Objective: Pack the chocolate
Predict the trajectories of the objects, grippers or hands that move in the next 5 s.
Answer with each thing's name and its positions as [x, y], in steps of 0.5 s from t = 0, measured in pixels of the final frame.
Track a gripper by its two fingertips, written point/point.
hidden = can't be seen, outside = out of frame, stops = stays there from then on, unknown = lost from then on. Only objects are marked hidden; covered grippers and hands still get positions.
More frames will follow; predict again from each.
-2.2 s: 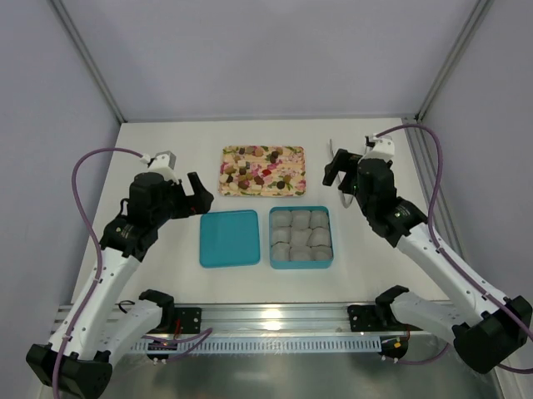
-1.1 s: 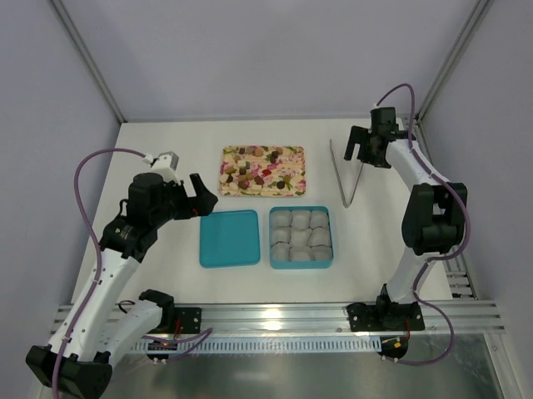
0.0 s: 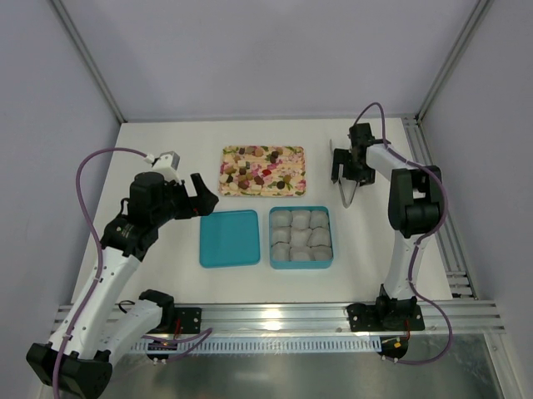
metal tongs: [347, 173] [347, 173] [348, 169] [346, 164] [328, 168] [310, 175] [300, 182] [300, 185] [301, 187] stops
robot's right gripper: [335, 183]/[360, 185] [339, 183]/[358, 185] [343, 182]/[354, 183] [343, 170]/[354, 171] [325, 173]/[335, 173] [304, 183]/[314, 182] [298, 188]/[308, 187] [298, 191]/[308, 189] [298, 193]/[307, 192] [300, 195]/[307, 194] [304, 189]/[311, 188]

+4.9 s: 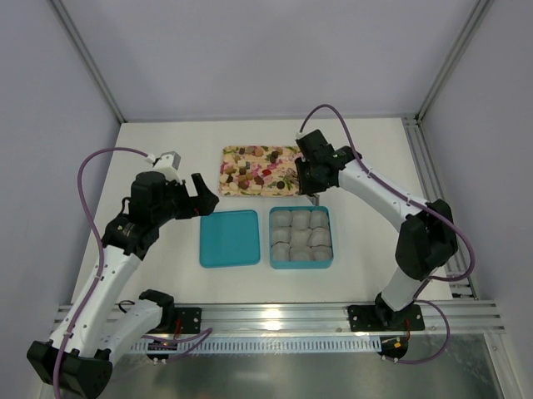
metal tongs: [303, 186] [307, 188] [309, 220] [308, 226] [306, 227] [304, 223] [300, 204] [287, 187] [277, 177] [274, 180] [276, 182]
round caramel chocolate: [289, 175] [288, 174] [282, 207] [282, 216] [282, 217] stops
robot's right gripper: [302, 193]/[309, 192] [307, 194]/[314, 193] [309, 228]/[315, 226] [306, 231]/[312, 230] [306, 232]/[314, 231] [305, 231]/[315, 229] [300, 209]/[310, 206] [286, 188]/[296, 186] [278, 185]/[288, 182] [274, 189]/[284, 186] [277, 191]/[284, 189]

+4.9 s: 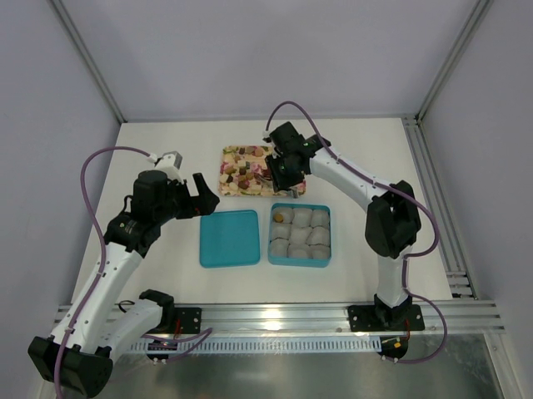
metal tongs: [276, 182] [277, 183] [294, 173] [315, 210] [323, 227] [322, 228] [302, 202] [277, 182] [262, 187] stops
brown rectangular chocolate: [259, 172] [260, 173] [273, 159] [293, 197] [301, 215] [300, 220] stops
robot's right gripper: [276, 191]/[285, 188] [279, 189]/[286, 187] [294, 179]/[301, 177] [322, 219]/[329, 217] [322, 234]/[329, 233] [320, 234]/[331, 232] [310, 210]/[319, 208] [274, 189]/[282, 186] [264, 195]/[273, 190] [264, 197]/[271, 193] [265, 197]/[270, 194]

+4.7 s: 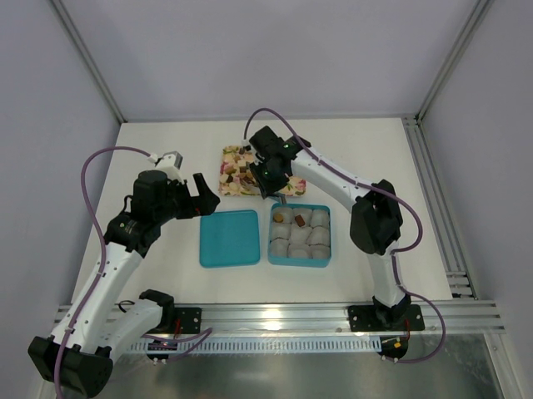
metal tongs: [263, 190] [263, 186] [272, 182] [291, 181] [316, 204] [337, 227] [337, 229] [335, 223] [318, 199] [290, 175] [283, 170]
brown oval chocolate: [243, 184] [244, 180] [252, 175] [268, 171] [294, 192] [317, 216] [318, 218] stops
robot's right gripper: [265, 197]/[270, 194] [265, 195]/[270, 192] [268, 191]/[274, 188] [290, 187]/[296, 184] [324, 215]/[330, 213] [336, 234]/[343, 232] [336, 236]/[345, 234] [336, 235]/[346, 233] [322, 208]/[332, 206] [286, 182]/[295, 179] [283, 178]/[292, 175]

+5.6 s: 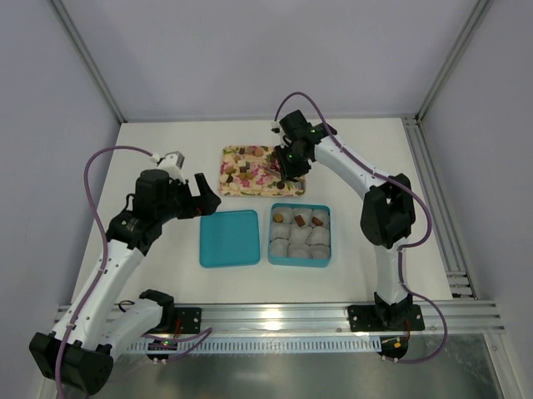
metal tongs: [284, 175] [286, 175] [290, 175] [295, 176] [308, 189] [314, 212] [312, 230] [309, 234] [308, 234] [309, 223] [296, 197]
red chocolate: [266, 172] [267, 172] [270, 171] [274, 170] [282, 179] [285, 201] [282, 221] [279, 226] [278, 230] stops
robot's right gripper: [284, 182]/[291, 180] [284, 181]/[291, 180] [289, 180]/[295, 178] [295, 181]/[301, 179] [307, 196]/[313, 194] [318, 216]/[324, 215] [312, 235]/[318, 233] [308, 239]/[315, 237] [308, 240]/[316, 238] [309, 237]/[317, 234] [298, 198]/[307, 196]

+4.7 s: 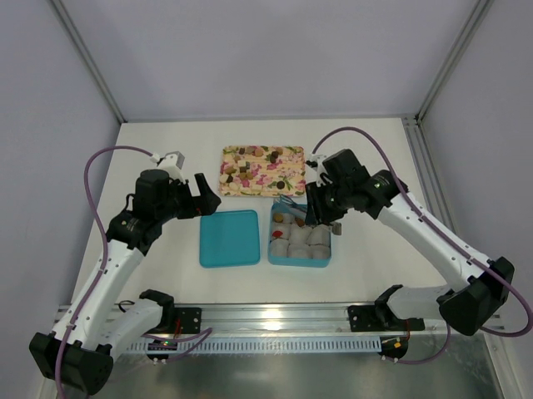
metal tongs: [309, 215] [286, 183] [272, 171] [268, 174] [266, 175] [268, 175] [276, 169] [296, 181] [319, 217] [325, 238] [325, 239]
small brown chocolate: [247, 165] [247, 165] [247, 165] [247, 165] [247, 165] [249, 165] [256, 159] [273, 168] [292, 203] [298, 227] [298, 229]
robot's right gripper: [308, 221]/[316, 218] [282, 183]/[292, 181] [272, 178]/[281, 175] [268, 183]/[277, 180] [267, 184]/[276, 181] [268, 184]/[274, 182] [274, 175]/[280, 173] [297, 186]/[303, 184] [322, 230]/[328, 228] [325, 244]/[331, 243] [324, 247]/[332, 244]

